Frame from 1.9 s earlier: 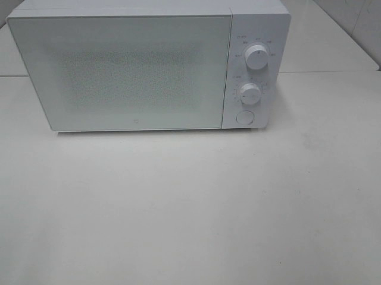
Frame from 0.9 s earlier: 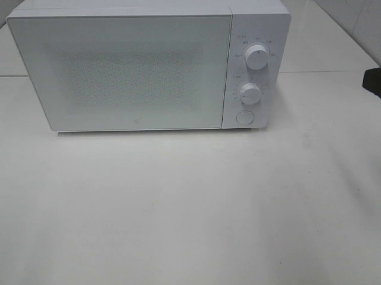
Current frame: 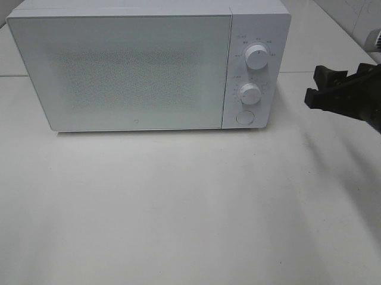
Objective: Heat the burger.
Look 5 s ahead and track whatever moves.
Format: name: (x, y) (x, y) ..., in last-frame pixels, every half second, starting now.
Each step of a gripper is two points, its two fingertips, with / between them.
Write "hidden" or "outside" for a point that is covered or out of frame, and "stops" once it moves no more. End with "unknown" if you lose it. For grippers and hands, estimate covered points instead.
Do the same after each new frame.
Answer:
right gripper: (316, 69)/(322, 68) (274, 105)/(279, 104) (257, 112)/(262, 110) (260, 131)/(261, 127) (260, 127)/(260, 123) (246, 126)/(246, 123) (243, 116)/(243, 113) stops

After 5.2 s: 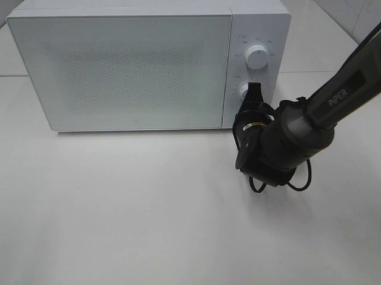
white microwave door: (124, 73) (124, 75) (98, 111) (69, 135) (44, 151) stops
right gripper: (242, 118)/(242, 115) (242, 117)/(242, 113) (242, 117)/(242, 114) (241, 118)/(241, 114) (240, 118)/(240, 114) (231, 123)/(230, 119) (223, 152)/(220, 148) (236, 178)/(232, 171) (242, 173)/(235, 130) (231, 159)/(220, 65) (214, 144)/(204, 49)

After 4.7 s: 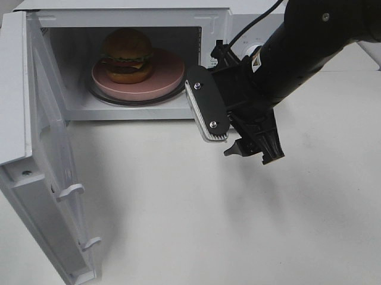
pink plate: (138, 74) (138, 74) (138, 74) (138, 74) (138, 74) (138, 74) (138, 74) (143, 74) (149, 75) (150, 79) (147, 88)
burger: (127, 56) (127, 56) (127, 56) (127, 56) (127, 56) (127, 56) (127, 56) (133, 54) (139, 55) (139, 59) (135, 68)
right gripper: (226, 154)/(215, 52) (207, 137)/(196, 46) (190, 125)/(179, 44) (175, 123)/(165, 47) (163, 117)/(154, 48) (155, 111)/(148, 47) (151, 107)/(146, 57) (151, 96)/(149, 75) (155, 91)/(154, 83) (160, 96)/(159, 88) (163, 105)/(161, 98)

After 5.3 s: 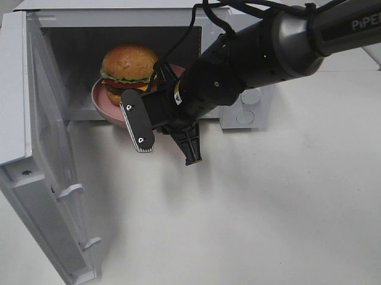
pink plate: (144, 96) (162, 107) (188, 119) (233, 141) (292, 153) (360, 145) (380, 155) (380, 168) (380, 182) (380, 195) (380, 198)
burger: (131, 76) (148, 83) (171, 92) (213, 111) (273, 119) (351, 113) hidden hidden hidden hidden hidden
right gripper: (163, 113)/(161, 105) (187, 124)/(186, 116) (224, 136)/(223, 128) (283, 158)/(282, 150) (333, 173)/(332, 164) outside outside outside outside (380, 229)/(380, 220) (364, 236)/(379, 208)

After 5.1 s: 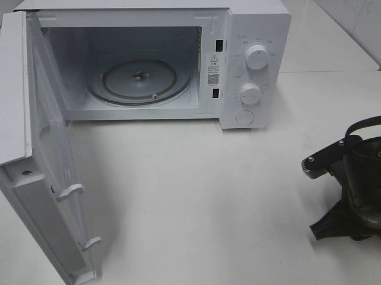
right gripper: (360, 237)/(378, 205) (355, 216)/(339, 180) (372, 205)/(363, 172) outside outside outside outside outside outside outside outside

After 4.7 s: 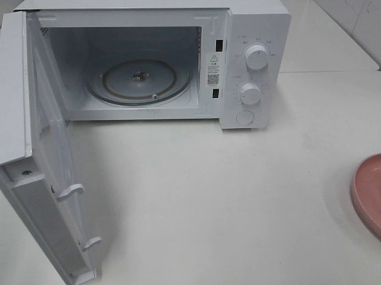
white microwave door: (44, 151) (44, 151) (44, 151) (44, 151) (92, 112) (123, 80) (124, 75) stops
left gripper: outside outside outside outside outside (113, 75)/(117, 79) (159, 54)/(163, 57) (196, 47)/(200, 50) (209, 51)/(213, 53) (202, 85)/(207, 88) (188, 148)/(196, 153)

